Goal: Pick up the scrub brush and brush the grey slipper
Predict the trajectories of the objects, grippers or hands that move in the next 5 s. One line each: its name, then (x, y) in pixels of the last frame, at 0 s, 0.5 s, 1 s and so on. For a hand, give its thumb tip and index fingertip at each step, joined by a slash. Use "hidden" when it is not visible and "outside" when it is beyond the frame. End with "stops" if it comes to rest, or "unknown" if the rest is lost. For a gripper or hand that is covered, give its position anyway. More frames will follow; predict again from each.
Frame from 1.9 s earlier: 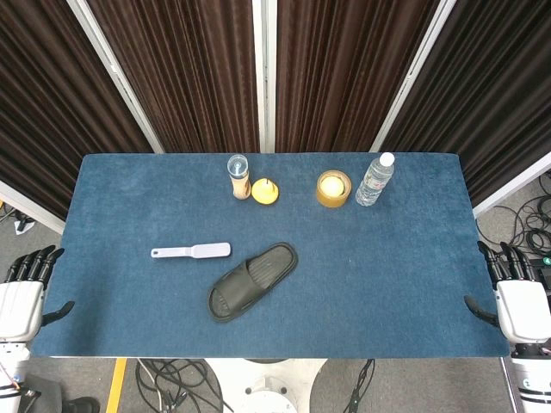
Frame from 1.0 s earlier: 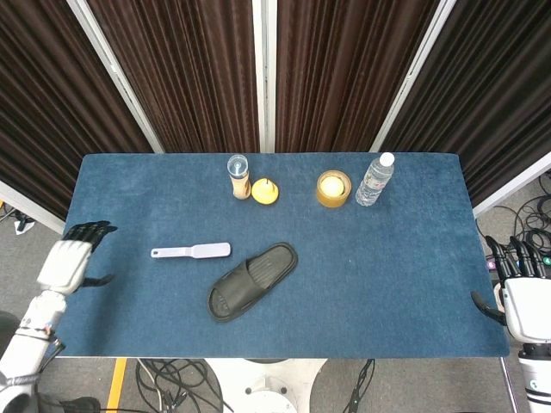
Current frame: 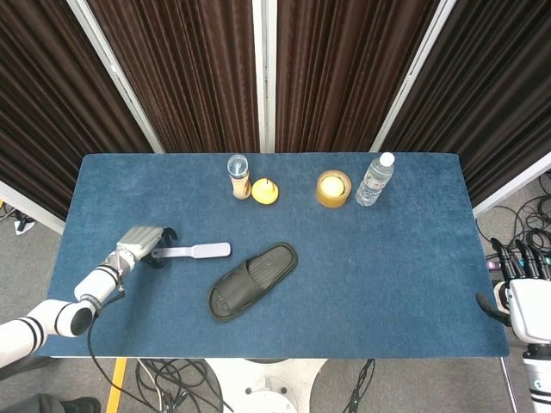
lavender scrub brush: (192, 250) (192, 250) (193, 252) (193, 253) (193, 252) (193, 249) (195, 244) (196, 239) (200, 265) (206, 284) (212, 293)
left robot hand: (164, 264)/(176, 238) (173, 268)/(183, 244) (180, 271)/(185, 248) (181, 270)/(188, 249) (180, 272)/(187, 248) (180, 270)/(185, 246) (180, 263)/(184, 241) (180, 254)/(186, 237) (186, 275)/(193, 259) (190, 292)/(199, 276) (194, 301)/(204, 285)
right robot hand: (477, 295)/(492, 238) (479, 296)/(496, 240) (481, 296)/(498, 240) (481, 296)/(499, 241) (481, 296)/(499, 241) (481, 296)/(499, 241) (481, 296)/(499, 241) (467, 297)/(480, 241) (405, 291)/(393, 239) (333, 284)/(300, 242) (288, 276)/(250, 244)

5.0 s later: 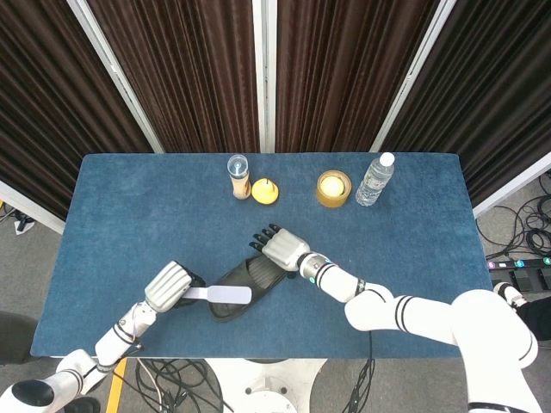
lavender scrub brush: (212, 293) (215, 296) (212, 282) (211, 294) (211, 289) (210, 287) (207, 283) (209, 281) (206, 295) (189, 274) (175, 261)
left robot hand: (194, 301)/(204, 285) (197, 303)/(207, 288) (196, 291)/(206, 275) (197, 302)/(206, 287) (195, 294)/(206, 278) (195, 292)/(207, 275) (195, 290)/(206, 273) (200, 289)/(211, 273) (199, 305)/(208, 288) (184, 286)/(187, 268) (169, 274)/(172, 253)
right robot hand: (288, 276)/(250, 244) (285, 275)/(253, 248) (285, 275)/(255, 249) (282, 275)/(252, 248) (282, 274)/(252, 247) (284, 274)/(253, 247) (284, 275)/(254, 248) (284, 275)/(254, 247) (285, 274)/(255, 246) (288, 276)/(253, 241) (314, 258)/(283, 212)

